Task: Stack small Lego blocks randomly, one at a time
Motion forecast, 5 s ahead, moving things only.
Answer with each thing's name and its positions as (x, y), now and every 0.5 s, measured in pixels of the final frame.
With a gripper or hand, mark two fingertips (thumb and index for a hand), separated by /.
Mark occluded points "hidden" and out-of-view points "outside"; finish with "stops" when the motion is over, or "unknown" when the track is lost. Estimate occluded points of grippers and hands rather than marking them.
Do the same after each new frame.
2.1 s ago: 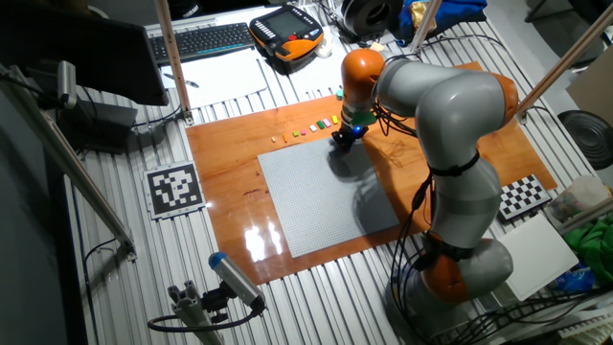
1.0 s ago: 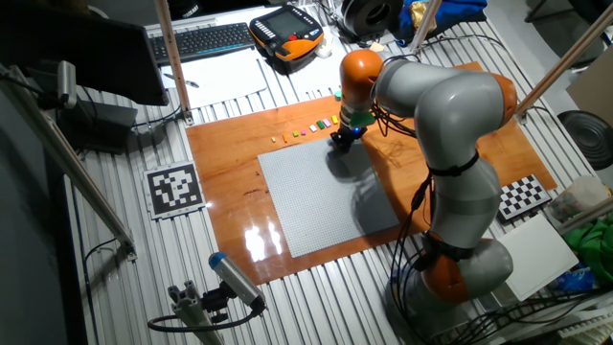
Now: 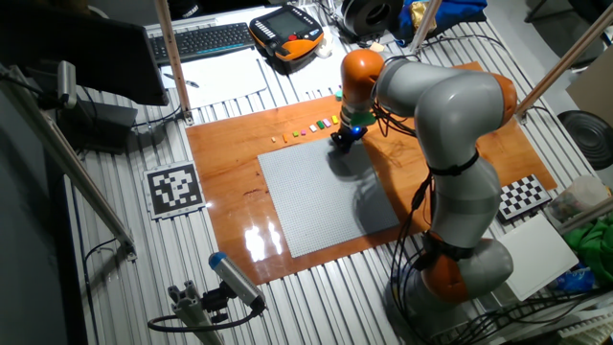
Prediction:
gripper: (342, 149)/(346, 148) (341, 149)/(347, 148) (340, 145)/(347, 143) (346, 139)/(347, 139) (345, 142)/(345, 142) (345, 145)/(345, 145) (345, 145)/(345, 145) (344, 140)/(344, 140) (343, 130)/(346, 129) stops

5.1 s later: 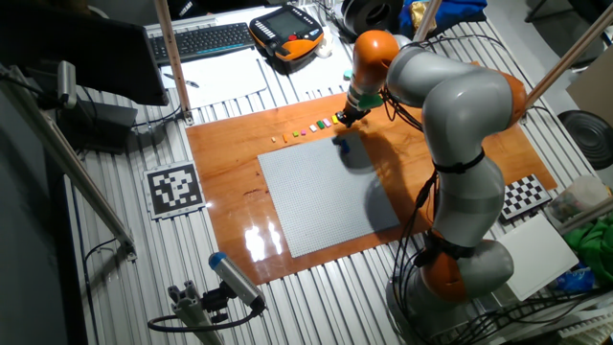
gripper: (346, 127)/(346, 127) (346, 127)/(346, 126) (340, 123)/(347, 122) (341, 122)/(345, 121) (343, 121)/(343, 121) (340, 121)/(343, 120) (332, 119)/(339, 119) (330, 119)/(337, 118) (330, 120)/(337, 118) (332, 121)/(336, 120) (337, 125)/(341, 124)

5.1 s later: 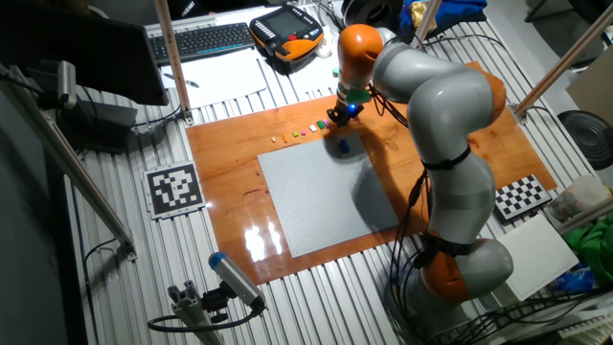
yellow Lego brick: (341, 123) (344, 127) (345, 129) (346, 131) (346, 133) (345, 137) (344, 141) stops
gripper: (338, 126)/(342, 125) (341, 131)/(345, 130) (341, 130)/(345, 129) (341, 130)/(344, 129) (344, 136)/(348, 135) (342, 141)/(346, 140) (340, 142)/(344, 141) (341, 144)/(345, 143) (341, 144)/(345, 143) (340, 143)/(344, 143) (338, 140)/(345, 139)

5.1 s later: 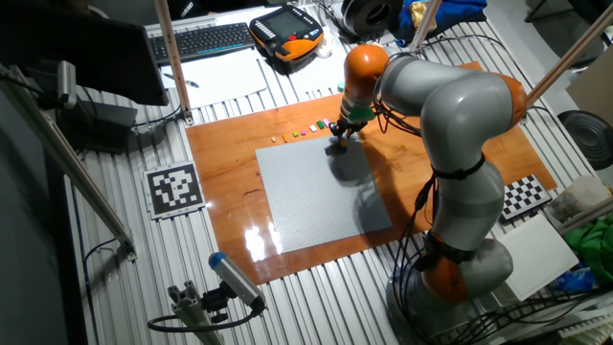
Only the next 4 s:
human hand: outside (210, 3)/(214, 9) outside outside outside outside outside (147, 20)/(143, 26) (208, 20)/(208, 31)
gripper: (338, 139)/(345, 138) (348, 130)/(349, 130) stops

